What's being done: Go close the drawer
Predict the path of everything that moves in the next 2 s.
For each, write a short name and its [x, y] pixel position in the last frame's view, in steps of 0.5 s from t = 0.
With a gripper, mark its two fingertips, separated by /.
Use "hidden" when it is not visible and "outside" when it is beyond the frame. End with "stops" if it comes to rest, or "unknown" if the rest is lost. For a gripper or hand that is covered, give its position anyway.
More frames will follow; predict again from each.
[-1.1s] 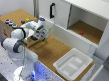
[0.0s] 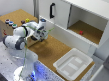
wooden drawer with black handle: [31, 37] [31, 37] [30, 36] [29, 36] [28, 35]
gripper: [43, 39]/[39, 35] [43, 38]/[39, 35] [42, 37]/[40, 36] [42, 37]/[41, 36] [40, 36]/[39, 35]

